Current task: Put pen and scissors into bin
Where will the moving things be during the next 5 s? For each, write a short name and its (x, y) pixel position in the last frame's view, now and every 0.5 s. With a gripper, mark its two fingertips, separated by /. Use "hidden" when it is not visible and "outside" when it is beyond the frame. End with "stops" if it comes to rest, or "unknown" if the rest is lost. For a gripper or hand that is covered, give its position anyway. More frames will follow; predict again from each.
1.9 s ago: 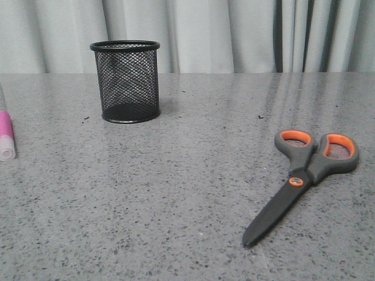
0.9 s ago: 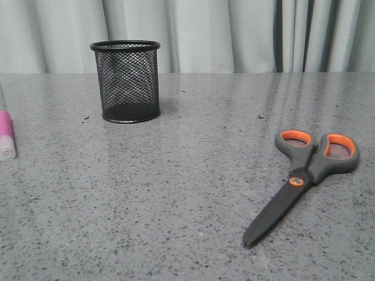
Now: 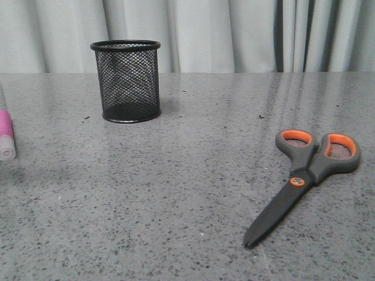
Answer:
pink pen: (5, 135) (7, 132) (8, 130) (10, 127) (74, 67) (139, 7) (128, 63) (118, 65) (121, 66) (122, 66) (124, 67)
robot's left gripper: outside (36, 96)/(59, 88) (28, 131)/(52, 125) (50, 130)/(58, 129) outside (175, 7)/(181, 5) (157, 15)/(183, 10) outside outside stops
robot's right gripper: outside outside outside outside outside outside outside outside (350, 50)/outside (292, 156)/(351, 171) (290, 179)/(332, 189)

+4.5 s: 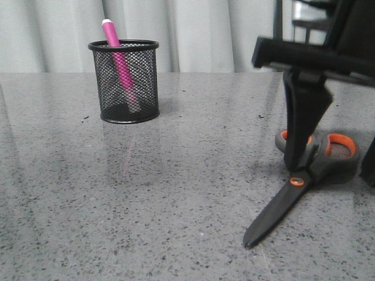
grey and orange scissors: (302, 179) (306, 179) (294, 145) (206, 4) (126, 4) (125, 24) (124, 43) stops
robot's right gripper: (292, 156)/(351, 171) (290, 179)/(332, 189) (301, 171)/(324, 172) outside outside (126, 31)/(139, 33) outside outside stops

